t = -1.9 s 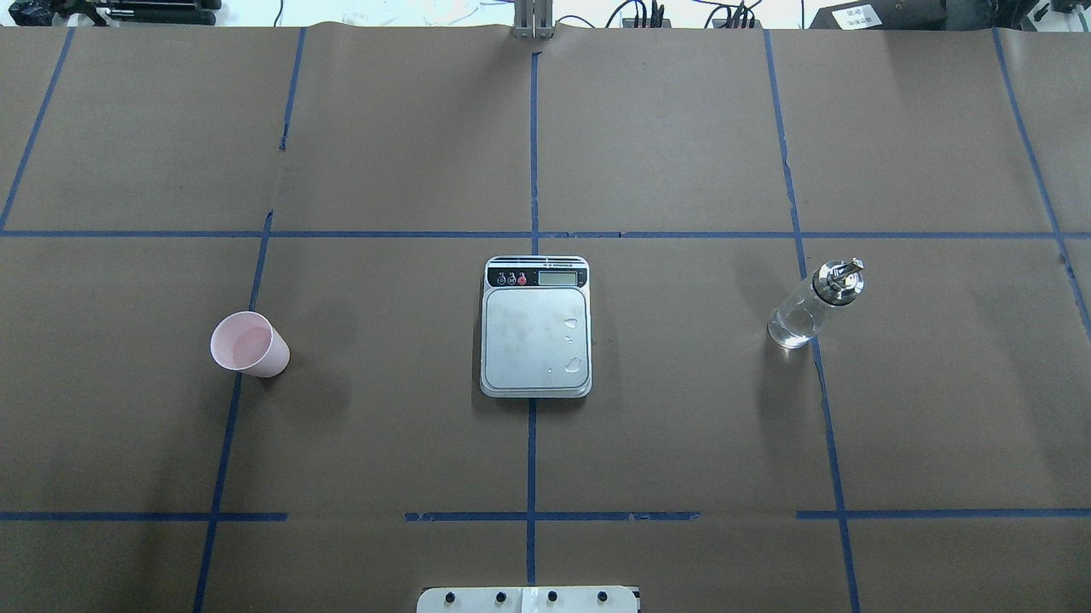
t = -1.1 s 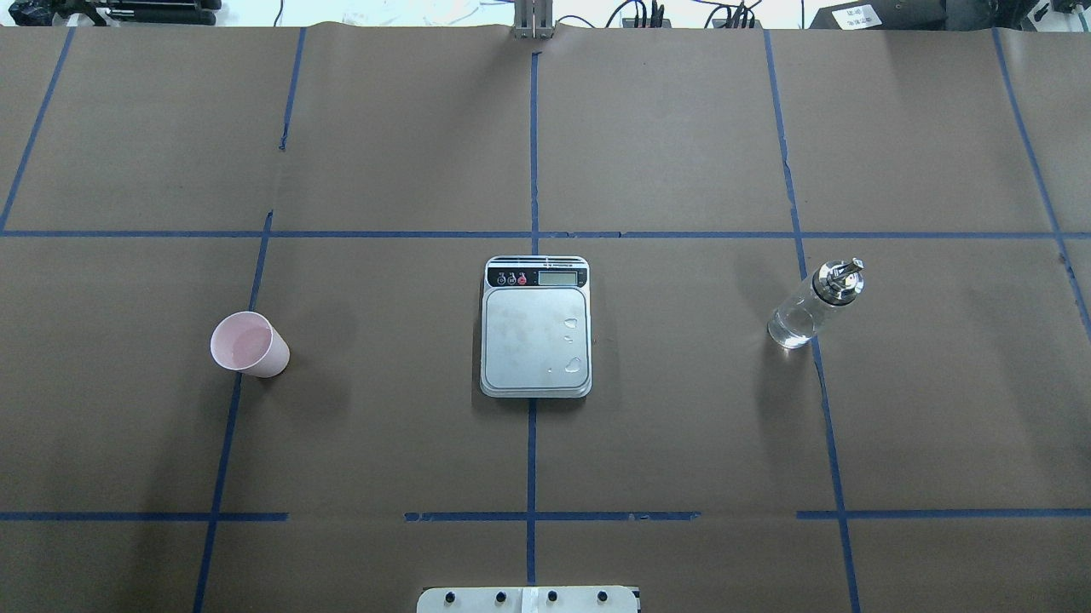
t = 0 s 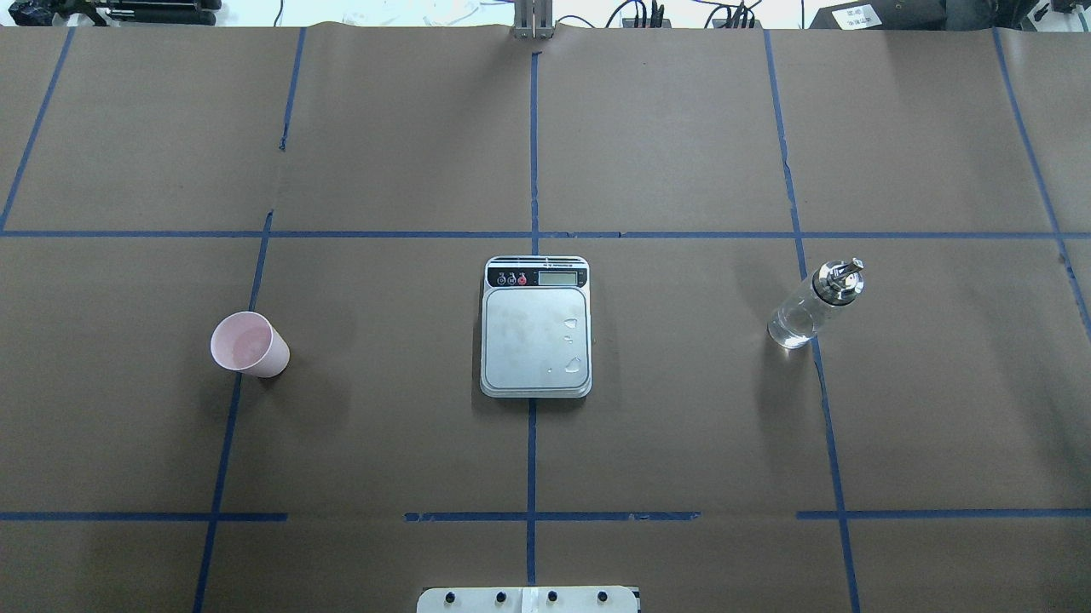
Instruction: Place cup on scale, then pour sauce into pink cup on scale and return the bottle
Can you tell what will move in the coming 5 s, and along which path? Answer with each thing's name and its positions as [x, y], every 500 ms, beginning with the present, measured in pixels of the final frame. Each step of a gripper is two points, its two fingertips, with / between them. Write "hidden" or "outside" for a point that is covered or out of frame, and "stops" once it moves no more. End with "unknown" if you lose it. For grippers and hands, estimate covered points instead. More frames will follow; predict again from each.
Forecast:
pink cup: [251, 346] [251, 346] [251, 346] [251, 346] [251, 346] [251, 346] [253, 348] [286, 340] [352, 316] [485, 291] [528, 302]
robot's left gripper: outside outside [94, 189]/[150, 195] [141, 252]/[196, 250] [199, 319]/[241, 315] [191, 334]/[233, 330] [209, 351]/[235, 349] [229, 353]/[231, 353] [323, 316]/[325, 316] [454, 290]/[456, 290] [502, 296]/[504, 296]

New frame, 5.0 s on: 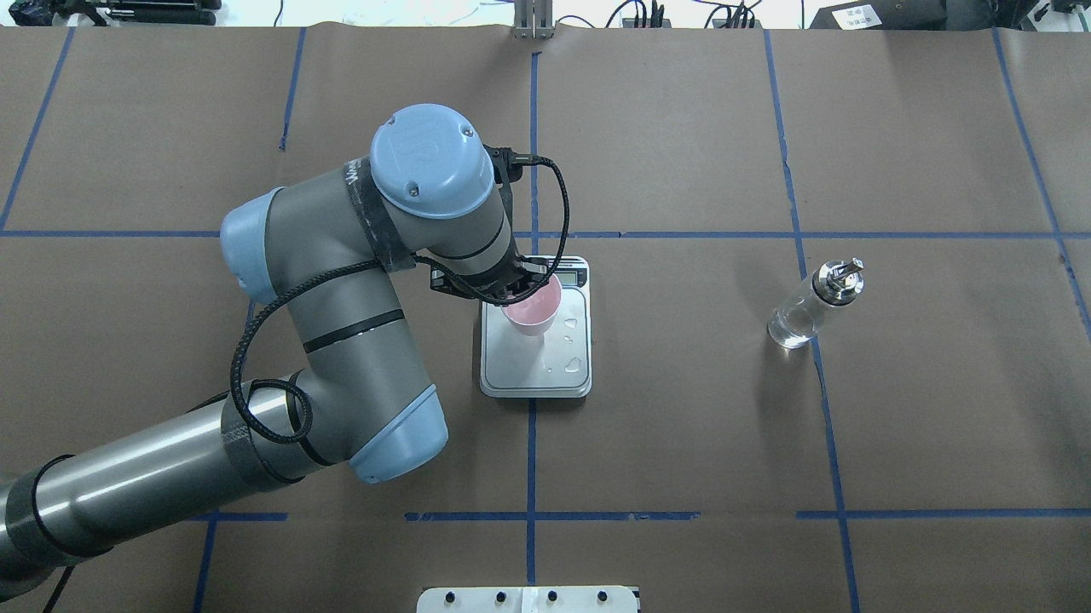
robot's left gripper: [503, 298]/[505, 298] [505, 314]/[507, 314] [493, 315]/[512, 315] [409, 290]/[472, 297] [160, 194]/[235, 226] outside outside outside outside outside outside
robot's right gripper: outside outside outside outside outside [1032, 206]/outside [937, 250]/[1002, 249] [851, 312]/[922, 313] [817, 340]/[891, 335] [807, 325]/[876, 322] [808, 311]/[876, 308]

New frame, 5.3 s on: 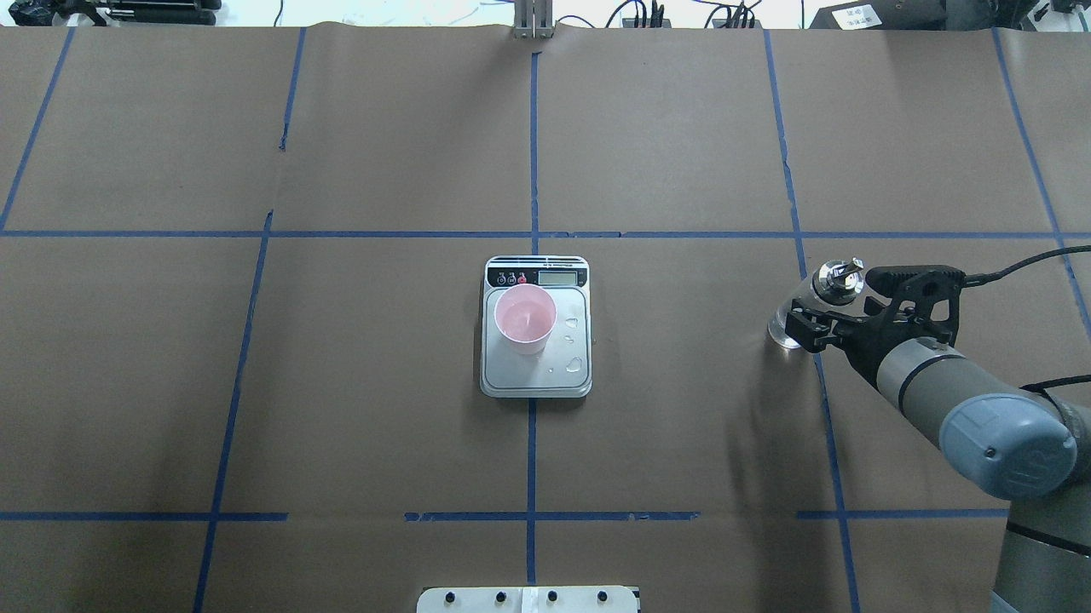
clear glass bottle with metal spout: [813, 305] [813, 305] [813, 303] [812, 293] [810, 277] [787, 250] [728, 240] [669, 238] [639, 253] [632, 243] [633, 231]
robot's right gripper: [795, 305]/[862, 302] [788, 301]/[855, 299] [780, 301]/[845, 298] [782, 297]/[836, 295] [779, 277]/[826, 271] [759, 252]/[808, 235] [737, 235]/[784, 211] [656, 247]/[693, 215] [633, 258]/[651, 225] [626, 249]/[633, 218] [637, 228]/[635, 199]

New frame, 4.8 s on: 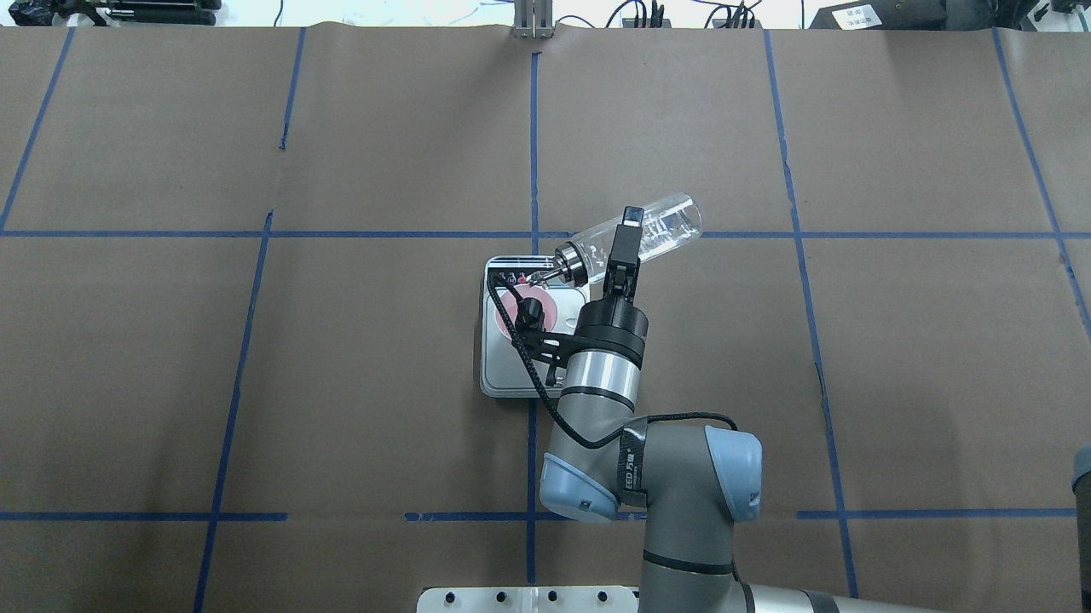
clear glass bottle with metal spout: [629, 238] [636, 224] [640, 218] [643, 216] [643, 215] [643, 215] [643, 215] [643, 215] [643, 216] [640, 219] [634, 228]
robot's right gripper: [633, 236]/[635, 207] [640, 222]/[635, 193] [644, 218]/[637, 190] [647, 217]/[639, 190] [647, 216]/[639, 189] [647, 216]/[639, 189] [647, 216]/[639, 189] [647, 216]/[639, 189] [647, 216]/[639, 189] [642, 220]/[639, 192] [630, 233]/[638, 202]

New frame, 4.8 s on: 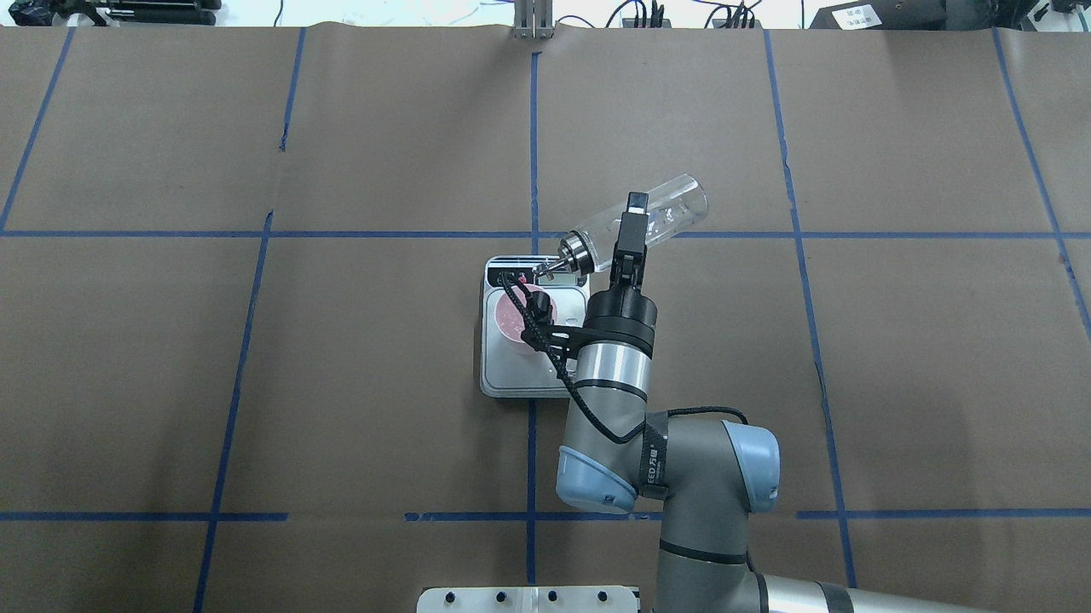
clear glass bottle with metal spout: [636, 225] [633, 231] [637, 233] [642, 236] [672, 244] [751, 272] [800, 293] [816, 302] stops
robot's right gripper: [635, 227]/[638, 197] [627, 236]/[641, 203] [620, 243]/[649, 211] [628, 234]/[670, 208] [643, 242]/[694, 232] [714, 267]/[763, 268] [765, 287]/[810, 289] [787, 292]/[832, 293] [793, 295]/[839, 296] [790, 299]/[836, 299] [782, 302]/[848, 302]

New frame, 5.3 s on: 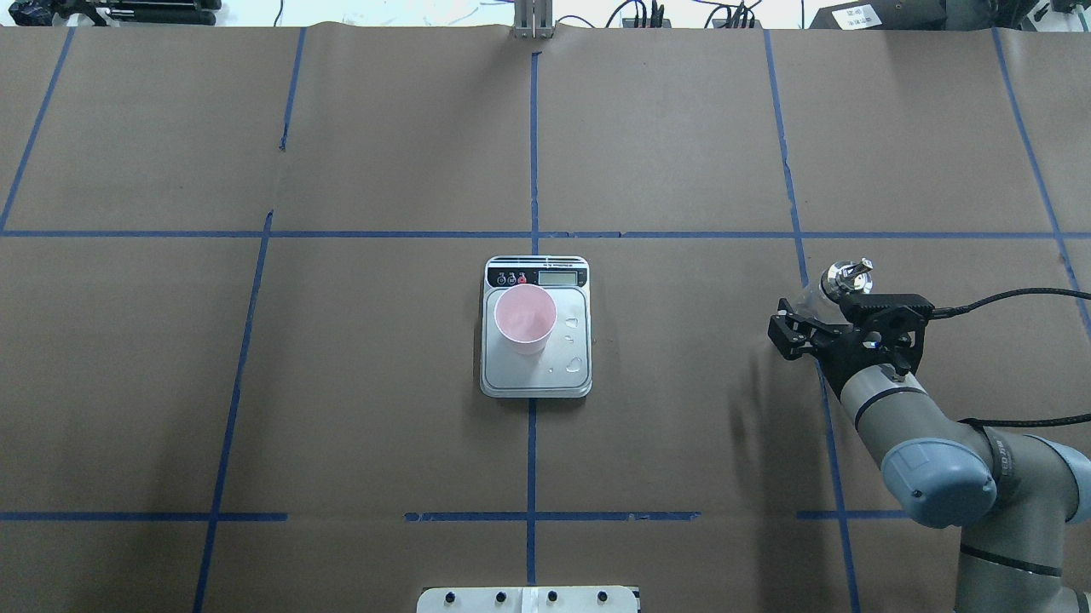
robot's right gripper: [784, 304]/[850, 304] [806, 329]/[872, 327] [809, 354]/[876, 349] [884, 355]/[954, 339] [1039, 292]/outside outside outside outside outside stops

